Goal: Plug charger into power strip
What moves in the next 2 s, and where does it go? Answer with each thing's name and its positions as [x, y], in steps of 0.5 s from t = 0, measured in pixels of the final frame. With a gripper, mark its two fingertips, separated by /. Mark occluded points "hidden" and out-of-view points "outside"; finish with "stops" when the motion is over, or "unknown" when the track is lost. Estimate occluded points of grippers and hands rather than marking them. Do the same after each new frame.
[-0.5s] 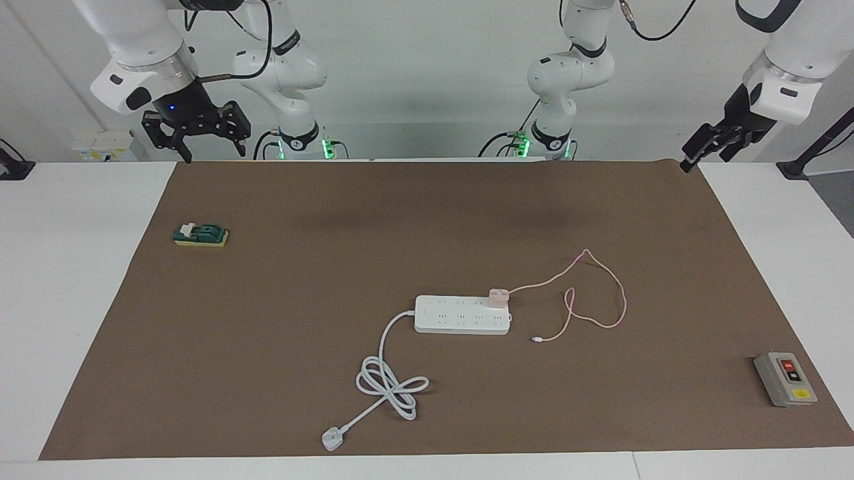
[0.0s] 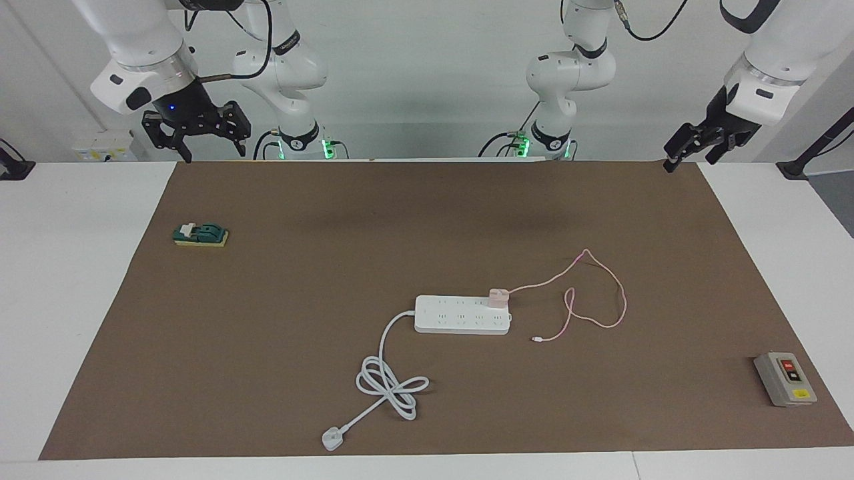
robot's left gripper: [671, 167]/[710, 159] [660, 166]/[702, 162] stops

